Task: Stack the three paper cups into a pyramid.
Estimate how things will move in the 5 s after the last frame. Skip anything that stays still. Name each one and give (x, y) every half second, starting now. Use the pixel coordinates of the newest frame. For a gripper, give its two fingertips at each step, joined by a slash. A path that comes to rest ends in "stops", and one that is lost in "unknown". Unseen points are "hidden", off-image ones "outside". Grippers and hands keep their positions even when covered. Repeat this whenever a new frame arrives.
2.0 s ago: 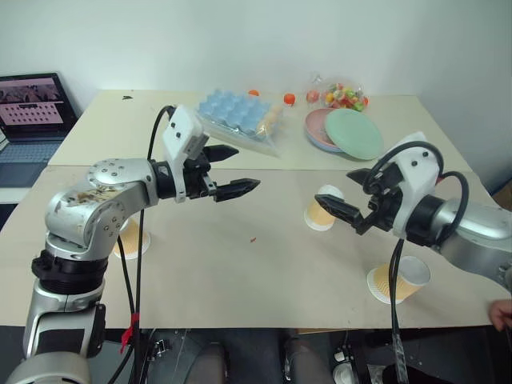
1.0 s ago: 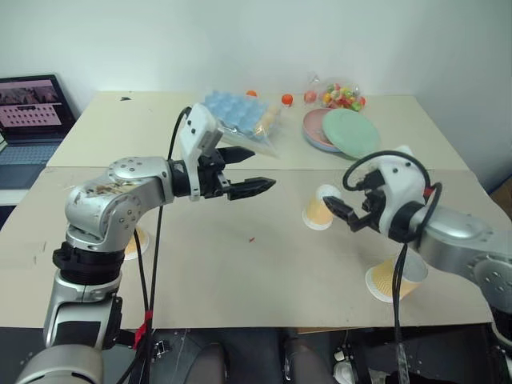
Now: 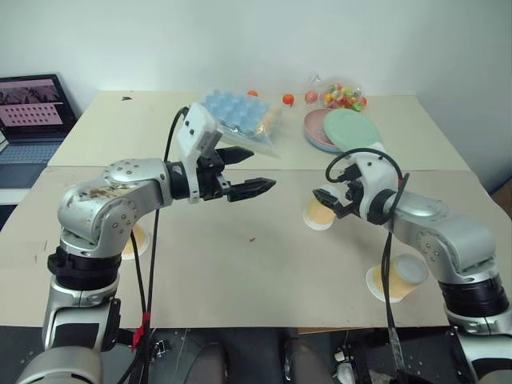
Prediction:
yellow paper cup: (322, 208) (322, 208) (322, 208) (290, 202) (254, 225) (236, 227) stops
left gripper: (276, 182)/(254, 153) (275, 182)/(254, 154) (275, 182)/(254, 153) (227, 202)/(210, 172) (224, 203)/(208, 171) (226, 205)/(211, 171) (224, 209)/(210, 174) (219, 213)/(206, 178) (214, 222)/(203, 187) (235, 240)/(234, 205) (242, 236)/(244, 202)
right gripper: (313, 190)/(337, 178) (312, 201)/(334, 189) (314, 202)/(331, 192) (282, 197)/(306, 179) (244, 223)/(263, 204) (226, 225)/(245, 206) (221, 224)/(242, 200) (223, 223)/(246, 198) (254, 217)/(278, 197) (415, 186)/(462, 164) (434, 264)/(476, 257)

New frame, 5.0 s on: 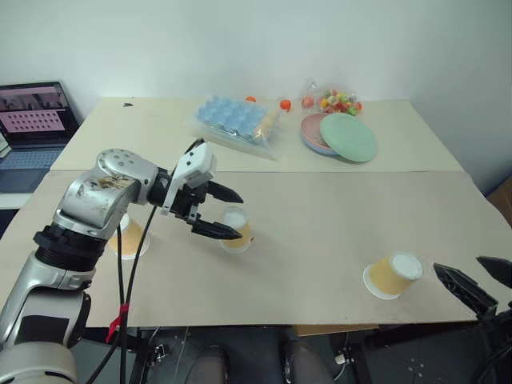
yellow paper cup: (392, 275) (393, 274) (397, 273) (390, 277) (390, 277) (389, 276) (389, 274) (339, 234) (298, 230) (282, 229) (271, 226)
left gripper: (242, 236)/(244, 202) (243, 233)/(243, 199) (242, 230)/(242, 196) (243, 230)/(243, 196) (244, 230)/(244, 196) (241, 230)/(241, 195) (236, 228)/(235, 192) (228, 224)/(225, 189) stops
right gripper: (434, 264)/(476, 257) (399, 270)/(440, 264) (390, 269)/(430, 265) (399, 257)/(442, 252) (388, 272)/(427, 268) (381, 266)/(418, 262) (378, 260)/(413, 256) (326, 225)/(355, 212) (284, 224)/(309, 207) (268, 223)/(291, 205) (257, 220)/(280, 201)

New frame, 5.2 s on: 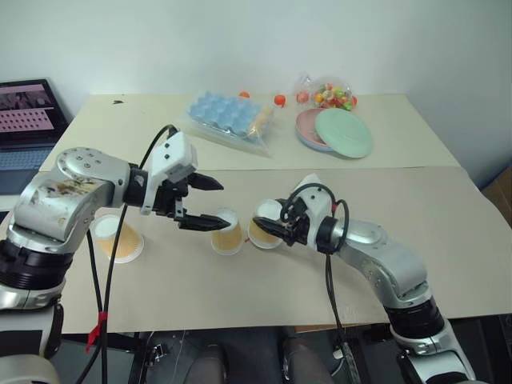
yellow paper cup: (266, 225) (262, 228) (259, 233) stops
yellow paper cup: (118, 238) (118, 238) (118, 238) (118, 238) (119, 238) (120, 237) (121, 235) (122, 235) (124, 235) (150, 201) (203, 161)
left gripper: (231, 224)/(224, 188) (233, 221)/(226, 186) (233, 221)/(225, 186) (233, 221)/(226, 185) (224, 222)/(215, 188) (174, 221)/(150, 200) (123, 221)/(86, 213) (125, 226)/(85, 223) (138, 219)/(102, 217) (169, 184)/(136, 175) (228, 155)/(201, 129)
right gripper: (253, 218)/(275, 200) (247, 222)/(270, 204) (243, 229)/(266, 208) (257, 222)/(280, 202) (287, 216)/(307, 195) (285, 213)/(301, 191) (283, 211)/(294, 187) (283, 213)/(294, 188) (284, 214)/(297, 189) (292, 220)/(306, 195) (308, 232)/(320, 205)

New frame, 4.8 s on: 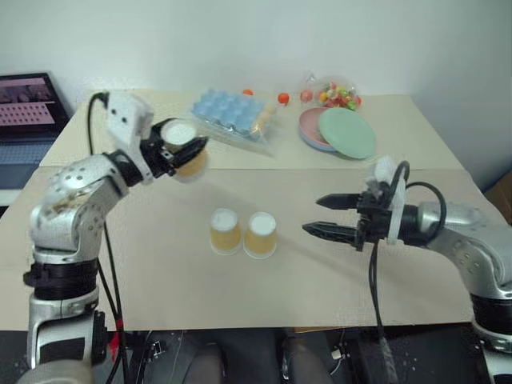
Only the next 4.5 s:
yellow paper cup: (185, 150) (230, 178) (233, 194) (241, 183) (243, 188) (243, 198) (244, 204) stops
left gripper: (208, 138)/(176, 119) (257, 180)/(238, 145) (257, 191)/(243, 165) (265, 180)/(250, 155) (268, 186)/(255, 160) (267, 198)/(256, 172) (268, 207)/(256, 175) (271, 153)/(253, 120) (222, 138)/(200, 111) (197, 230)/(176, 208)
right gripper: (302, 226)/(315, 202) (316, 239)/(328, 211) (315, 238)/(329, 211) (315, 237)/(331, 210) (316, 235)/(333, 210) (317, 233)/(335, 208) (318, 232)/(337, 207) (321, 230)/(339, 205) (336, 233)/(356, 211) (360, 249)/(384, 234)

